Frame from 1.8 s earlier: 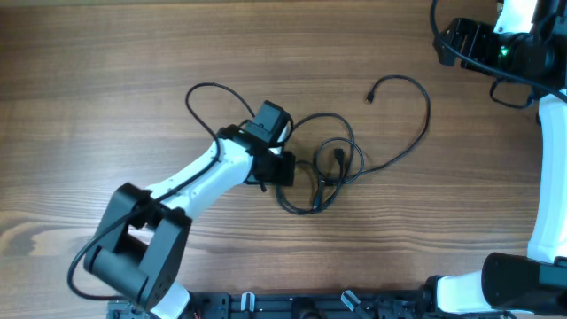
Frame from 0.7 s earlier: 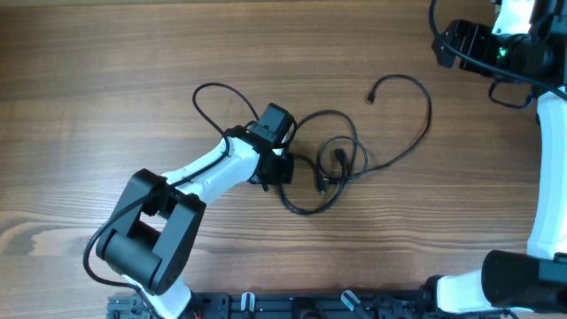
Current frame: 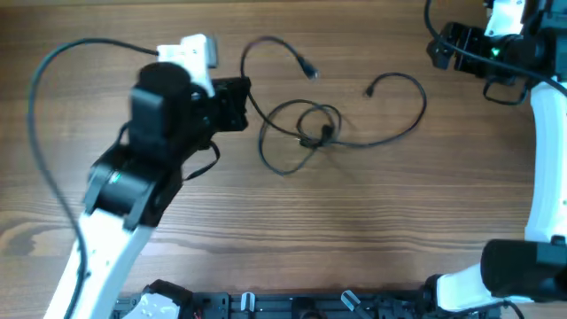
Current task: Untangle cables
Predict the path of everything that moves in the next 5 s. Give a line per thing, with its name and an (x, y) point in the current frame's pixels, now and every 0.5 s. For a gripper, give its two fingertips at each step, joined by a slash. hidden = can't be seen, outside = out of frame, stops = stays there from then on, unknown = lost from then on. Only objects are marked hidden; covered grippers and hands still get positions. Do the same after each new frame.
black cable with larger plugs: (288, 113) (252, 91) (220, 92) (204, 114) (201, 130) (203, 134) (218, 114) (240, 118) (269, 126) (293, 135) (292, 135)
black cable with smaller plugs: (363, 115) (329, 128) (316, 132) (316, 132) (316, 132) (324, 130) (369, 110) (373, 98) (377, 90) stops
robot's left gripper: (245, 79)/(245, 79) (179, 24)/(180, 24) (128, 40)/(128, 40) (114, 85)/(114, 85) (122, 119)/(122, 119) (123, 120)/(123, 120) (124, 121)/(124, 121) (140, 125)/(140, 125) (207, 134)/(207, 133) (272, 145)/(296, 146) (311, 131)/(339, 136)
robot's right gripper: (428, 49)/(473, 60) (365, 67)/(405, 68) (318, 93)/(355, 88) (295, 110)/(331, 102) (276, 129)/(298, 122) (283, 141)/(287, 140) (367, 79)/(368, 79) (375, 42)/(376, 42) (377, 47)/(378, 47) (380, 53)/(380, 53) (380, 54)/(380, 54)

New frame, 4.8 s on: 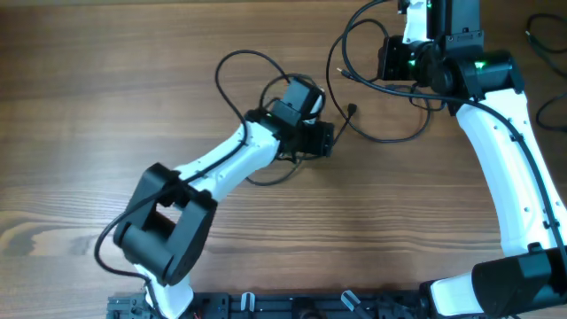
black cable with larger plugs: (292, 136) (292, 134) (292, 133) (240, 140) (227, 154) (228, 156) (238, 159) stops
black cable with smaller plugs: (378, 89) (376, 89) (373, 89) (324, 87) (317, 101) (325, 85) (337, 78) (354, 53) (361, 51) (355, 53) (354, 56)
robot's left gripper: (306, 136)/(333, 141) (313, 134)/(338, 140) (336, 144)/(338, 144) (264, 132)/(265, 132) (250, 145)/(250, 145) (250, 146)/(255, 144) (231, 121)/(277, 114) (223, 120)/(267, 109) (225, 119)/(263, 108) (279, 107)/(311, 100) (274, 107)/(274, 107)
robot's right gripper: (380, 54)/(380, 54) (380, 54)/(380, 54) (380, 54)/(380, 54) (380, 58)/(381, 58) (388, 73)/(388, 73) (393, 47)/(394, 47) (401, 37)/(401, 37) outside outside outside (422, 14)/(423, 14)

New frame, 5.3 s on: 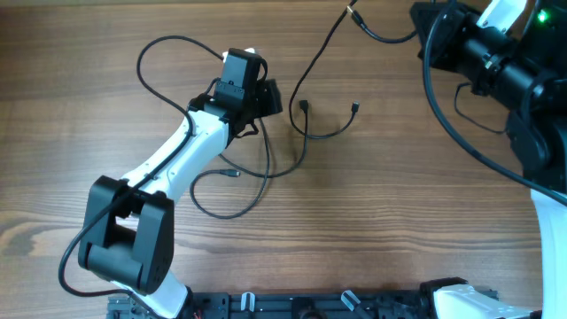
black cable with smaller plugs: (349, 60) (355, 59) (356, 58) (351, 58) (357, 59) (364, 60) (364, 61) (363, 61) (362, 62) (353, 63) (326, 55)
robot's left gripper: (257, 99)/(280, 95) (269, 115)/(293, 116) (283, 105)/(307, 107) (263, 96)/(263, 96) (260, 113)/(292, 114) (283, 112)/(306, 117) (286, 117)/(305, 130) (309, 105)/(331, 126) (311, 102)/(326, 115) (295, 106)/(295, 106) (250, 96)/(250, 96)
robot's right gripper: (414, 9)/(415, 9) (431, 10)/(431, 10) (428, 14)/(428, 14) (426, 15)/(427, 15) (426, 15)/(427, 15) (426, 15)/(427, 15) (426, 16)/(427, 16) (425, 21)/(425, 21) stops

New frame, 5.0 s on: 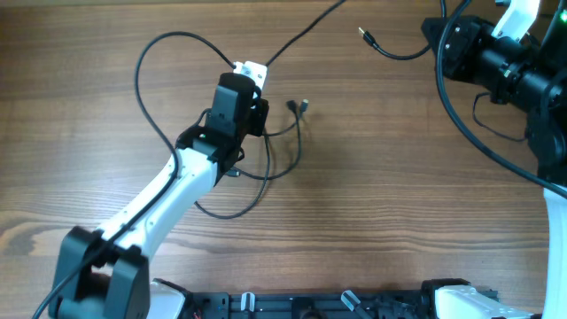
black cable with larger plugs: (240, 160) (234, 159) (244, 158) (244, 158) (232, 153) stops
black cable with smaller plugs: (326, 55) (319, 46) (350, 74) (343, 67) (332, 71) (344, 87) (352, 81) (333, 54) (317, 67) (315, 73) (321, 76)
robot's left gripper: (250, 96)/(250, 96) (243, 65)/(243, 65) (287, 91)/(287, 91) (288, 84)/(288, 84) (249, 50)/(249, 50) (268, 131)/(268, 131) (299, 100)/(299, 100) (294, 62)/(294, 62) (300, 64)/(300, 64) (308, 69)/(308, 68) (297, 84)/(304, 73)
robot's right gripper: (424, 25)/(424, 25) (419, 33)/(419, 33) (404, 41)/(405, 41) (403, 51)/(403, 51) (402, 52)/(403, 52) (402, 54)/(403, 54) (391, 71)/(391, 70) (339, 90)/(341, 88) (308, 104)/(318, 87) (309, 97)/(311, 93) (320, 75)/(321, 75)

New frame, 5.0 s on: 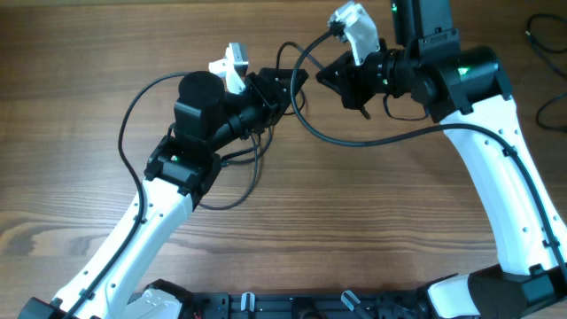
black cable with smaller plugs: (321, 76) hidden (553, 106) (551, 115) (549, 132) (532, 151) (516, 161) stops
robot's left gripper: (297, 84)/(304, 73) (268, 95)/(296, 86) (264, 100)/(295, 94) (264, 103)/(295, 96) (264, 103)/(295, 96) (262, 108)/(294, 101) (226, 92)/(257, 84) (129, 131)/(165, 102) (100, 144)/(133, 110) (101, 147)/(135, 113) (102, 150)/(136, 116)
robot's right gripper: (320, 75)/(321, 75) outside outside (554, 69)/(554, 69) (551, 83)/(552, 84) (513, 107)/(543, 138) (424, 67)/(459, 78) (302, 106)/(344, 106) (242, 138)/(281, 140) (240, 150)/(263, 155) (243, 153)/(262, 158)

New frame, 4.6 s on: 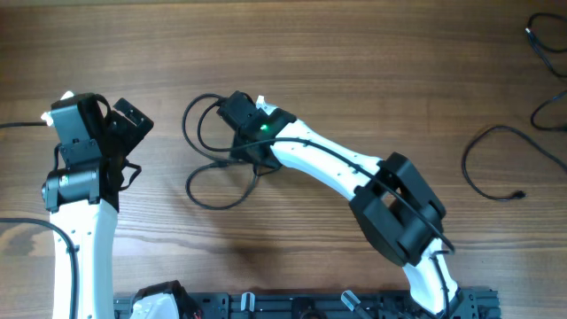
black cable with larger plugs: (228, 152) (233, 157) (239, 161) (331, 111) (460, 52) (484, 50) (480, 43) (476, 36) stops
robot's left gripper: (101, 147)/(135, 113) (103, 150)/(136, 116) (106, 153)/(139, 119) (110, 152)/(142, 119) (132, 144)/(165, 114) (188, 124)/(226, 106) (201, 114)/(239, 100) (202, 112)/(246, 108) (203, 119)/(247, 114) stops
robot's right gripper: (239, 150)/(260, 155) (244, 153)/(261, 158) (263, 163)/(264, 163) (344, 73)/(345, 73) (502, 33)/(502, 33) (500, 23)/(523, 53) outside (428, 52)/(473, 57) (427, 78)/(478, 79) (428, 75)/(480, 77) (420, 74)/(477, 60)

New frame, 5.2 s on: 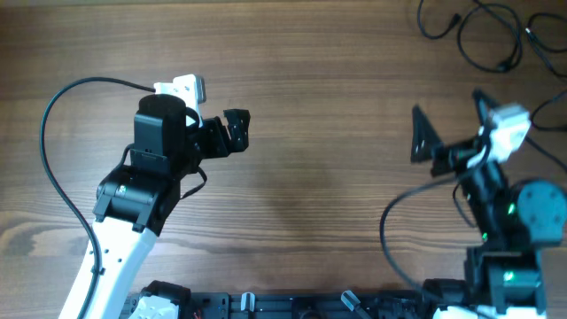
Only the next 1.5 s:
robot's right gripper: (415, 108)/(472, 92) (397, 162)/(449, 146) (384, 173)/(428, 160) (381, 174)/(424, 161)

